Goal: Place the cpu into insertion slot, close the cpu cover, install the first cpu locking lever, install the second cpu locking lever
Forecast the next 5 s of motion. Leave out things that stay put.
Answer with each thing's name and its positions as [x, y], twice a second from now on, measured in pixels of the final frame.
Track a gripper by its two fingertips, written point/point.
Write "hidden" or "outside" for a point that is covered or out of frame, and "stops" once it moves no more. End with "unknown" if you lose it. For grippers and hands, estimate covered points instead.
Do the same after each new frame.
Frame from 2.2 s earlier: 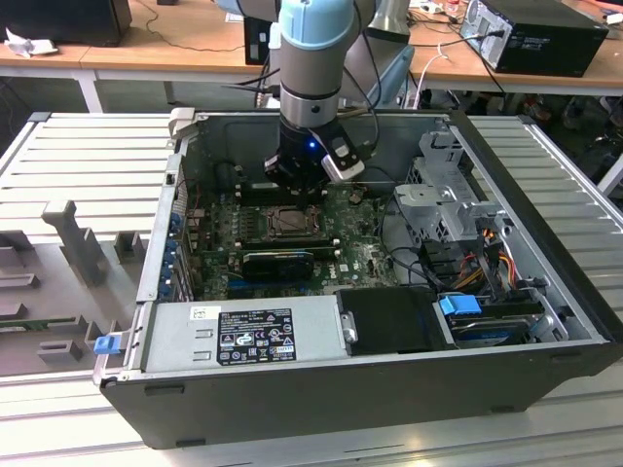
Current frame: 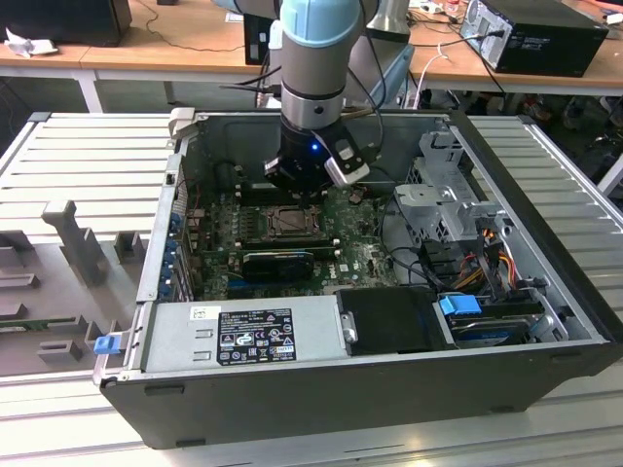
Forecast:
gripper: [303, 210]/[303, 210] [304, 208]/[303, 208] [304, 207]/[304, 207] [304, 210]/[304, 210] [305, 205]/[304, 205] [305, 213]/[305, 213] [305, 221]/[305, 221] [305, 226]/[304, 226] [297, 230]/[297, 230] [290, 236]/[290, 236] [282, 238]/[282, 238]

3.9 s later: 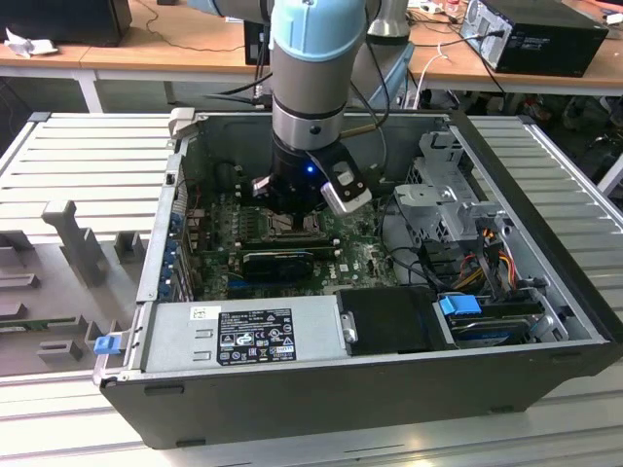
gripper: [302, 229]/[302, 229] [291, 235]/[291, 235] [283, 238]/[283, 238] [275, 238]/[275, 238] [269, 241]/[268, 241] stops

